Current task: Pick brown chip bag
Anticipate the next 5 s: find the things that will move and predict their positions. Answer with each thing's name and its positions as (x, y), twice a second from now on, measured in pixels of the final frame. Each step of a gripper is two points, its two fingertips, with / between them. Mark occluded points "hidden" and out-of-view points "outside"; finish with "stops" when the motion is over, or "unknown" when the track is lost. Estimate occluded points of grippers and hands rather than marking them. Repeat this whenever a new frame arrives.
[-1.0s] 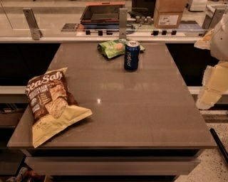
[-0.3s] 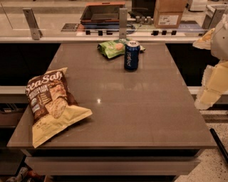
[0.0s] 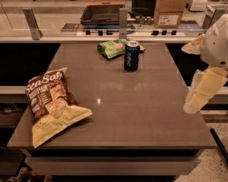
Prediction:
robot gripper with yellow fingers: (188, 110)/(182, 49) (163, 118)/(160, 58) (135, 125)/(140, 67) (121, 125)/(132, 68) (116, 125)/(129, 68) (110, 116)/(123, 62) (98, 106)/(110, 57) (83, 107)/(98, 60) (71, 113)/(89, 68) (62, 118)/(84, 74) (51, 123)/(76, 81)

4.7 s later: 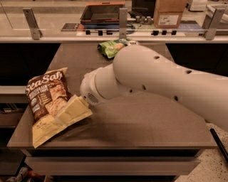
brown chip bag: (53, 106) (53, 106) (54, 105) (54, 103) (54, 101) (54, 100) (53, 98) (57, 92) (63, 84) (65, 75) (63, 64)
robot gripper with yellow fingers: (58, 121)/(81, 77) (47, 124)/(74, 83) (42, 122)/(68, 86) (41, 116)/(63, 87) (40, 111)/(59, 87) (41, 108)/(57, 89) (42, 106)/(56, 90) (47, 99)/(60, 83) (53, 90)/(65, 74) (56, 82)/(68, 66) (53, 71)/(66, 54)

